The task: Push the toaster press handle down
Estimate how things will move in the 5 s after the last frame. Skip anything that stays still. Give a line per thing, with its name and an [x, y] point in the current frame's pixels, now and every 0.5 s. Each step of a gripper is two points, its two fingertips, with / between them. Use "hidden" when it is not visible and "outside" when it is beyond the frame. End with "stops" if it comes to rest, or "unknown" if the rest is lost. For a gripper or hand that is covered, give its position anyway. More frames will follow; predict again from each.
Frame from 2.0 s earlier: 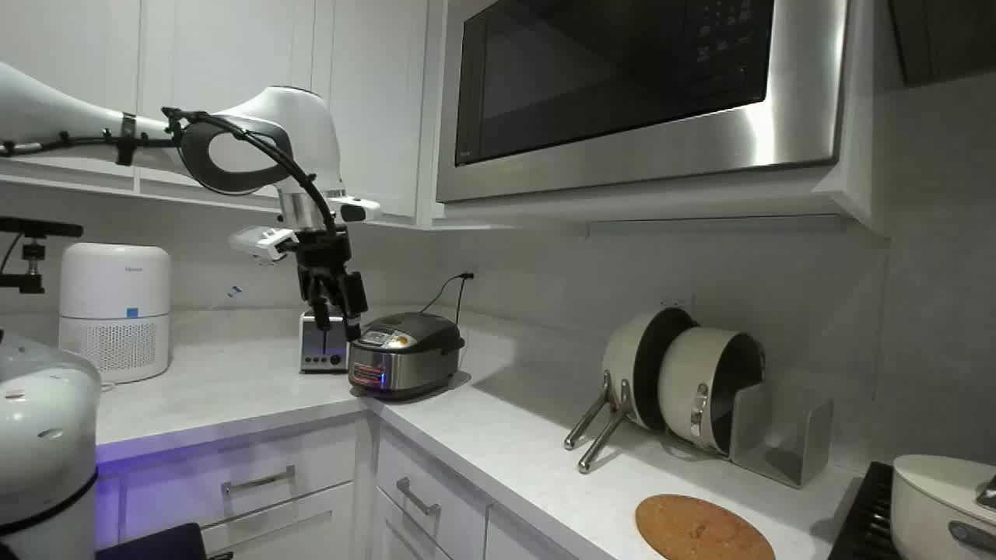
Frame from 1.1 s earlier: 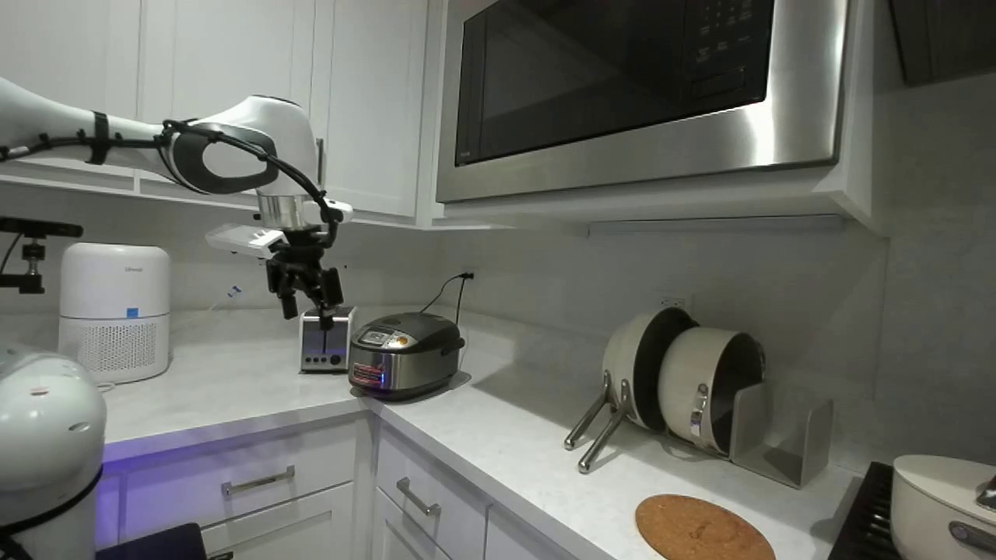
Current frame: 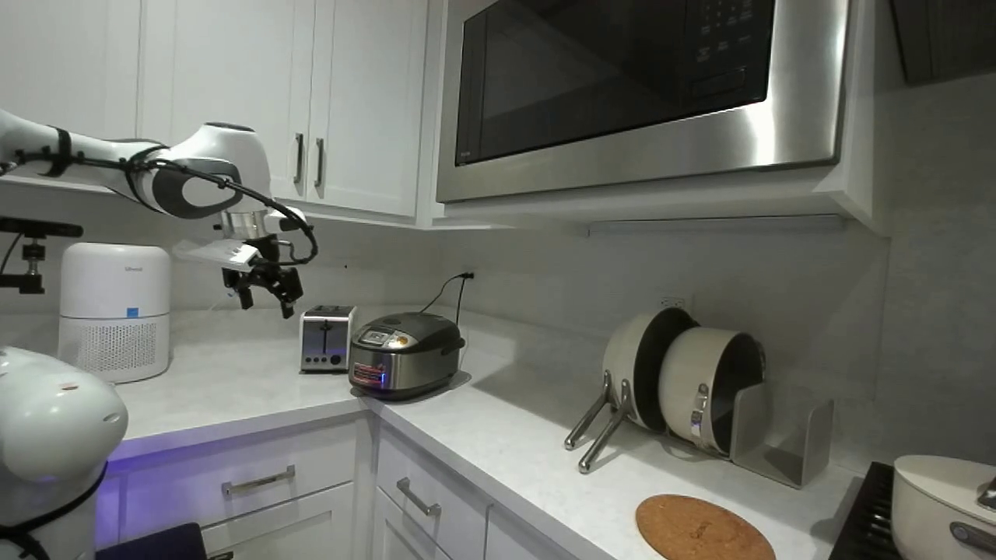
gripper: [290, 315]/[252, 307] [283, 307]/[246, 301] [280, 304]/[243, 300] [282, 292]/[245, 290] [290, 288]/[255, 287] [296, 288]/[277, 287] [297, 293]/[296, 293] [300, 301]/[300, 301] [314, 305]/[313, 305] [320, 312]/[320, 312] [327, 313]/[326, 313]

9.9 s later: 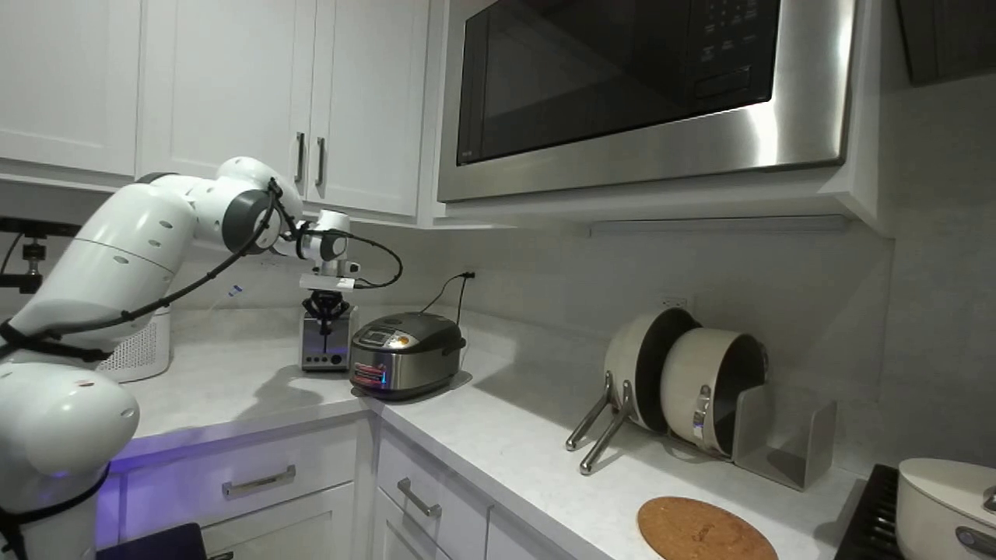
gripper: [324, 331]/[324, 331] [322, 334]/[322, 334] [311, 343]/[311, 343] [309, 347]/[309, 347] [309, 339]/[308, 339] [308, 323]/[308, 323] [317, 318]/[317, 318] [322, 321]/[322, 321] [324, 327]/[324, 327] stops

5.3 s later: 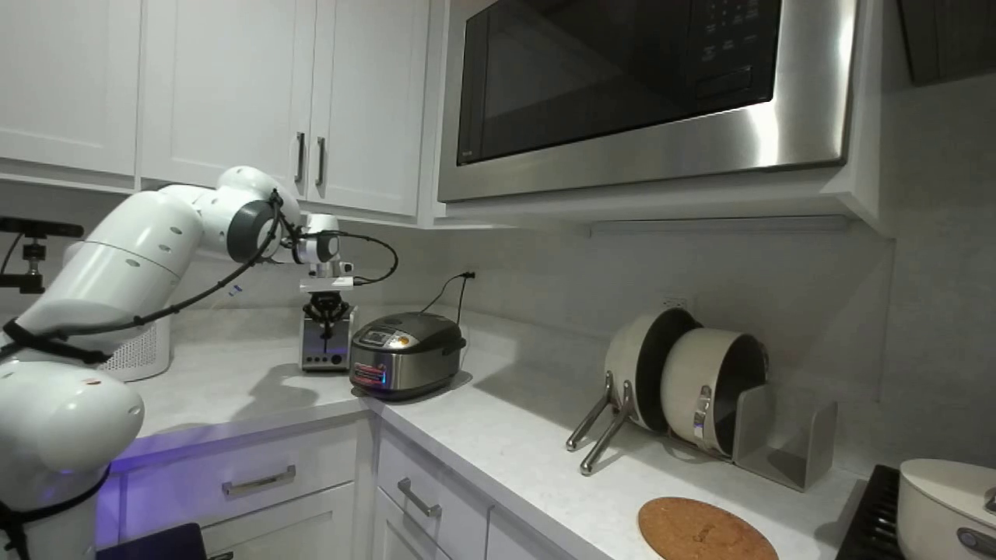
gripper: [328, 334]/[328, 334] [328, 339]/[328, 339] [328, 342]/[328, 342] [328, 342]/[328, 342] [328, 346]/[327, 346] [328, 347]/[327, 347] [327, 348]/[327, 348] [327, 348]/[327, 348] [327, 350]/[327, 350] [330, 359]/[314, 359] [336, 353]/[306, 354]

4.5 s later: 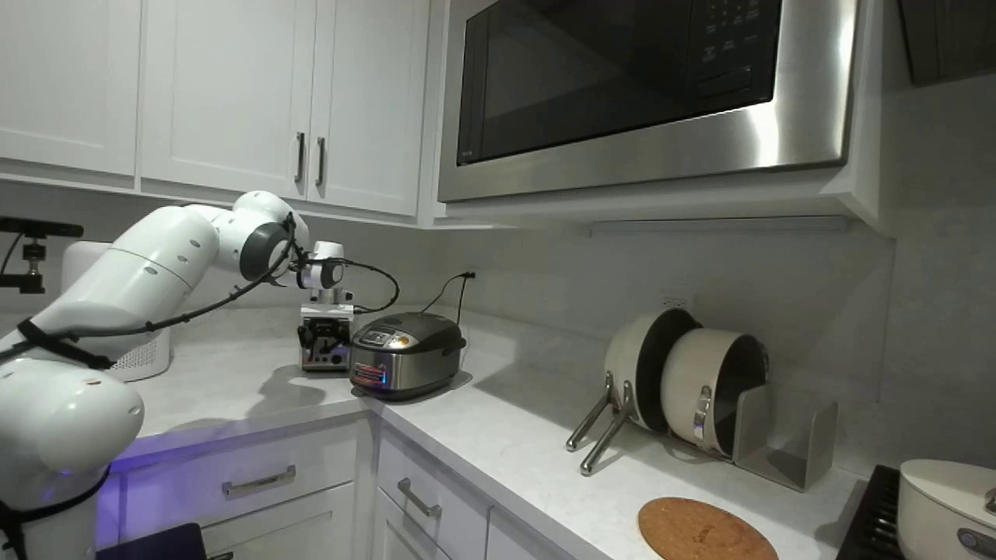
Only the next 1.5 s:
gripper: [331, 360]/[313, 360] [336, 353]/[306, 353] [340, 327]/[309, 329] [340, 290]/[309, 293]

